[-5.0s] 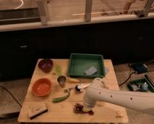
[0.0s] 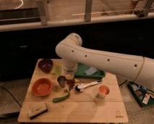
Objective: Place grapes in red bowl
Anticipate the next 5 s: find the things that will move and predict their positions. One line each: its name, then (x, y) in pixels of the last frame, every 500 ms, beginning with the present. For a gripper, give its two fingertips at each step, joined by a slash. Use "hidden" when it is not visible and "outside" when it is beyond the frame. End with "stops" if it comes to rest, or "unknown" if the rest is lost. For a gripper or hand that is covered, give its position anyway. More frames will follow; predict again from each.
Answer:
bunch of dark red grapes: (71, 83) (68, 81) (66, 79) (64, 77) (61, 75) (59, 72) (57, 70) (55, 68) (52, 66) (50, 64) (48, 62)
robot's right gripper: (68, 79)/(68, 78) (66, 76)/(66, 75) (60, 72)/(60, 70) (55, 68)/(55, 67) (54, 64)/(54, 63) (53, 62)/(53, 61) (52, 61)/(51, 60) (48, 60)/(47, 59) (47, 59)/(46, 58) (46, 59)/(45, 58) (45, 59)/(44, 58)

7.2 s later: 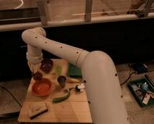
bunch of dark red grapes: (37, 76) (38, 80) (39, 80) (40, 81) (39, 83) (39, 83) (39, 83) (40, 84) (43, 87) stops
robot's right gripper: (34, 74)/(32, 74) (35, 79)/(33, 78) (35, 80)/(34, 79) (36, 80)/(35, 80) (37, 81)/(35, 80) (37, 81)/(35, 80) (40, 83)/(32, 79) (43, 84)/(29, 77) stops

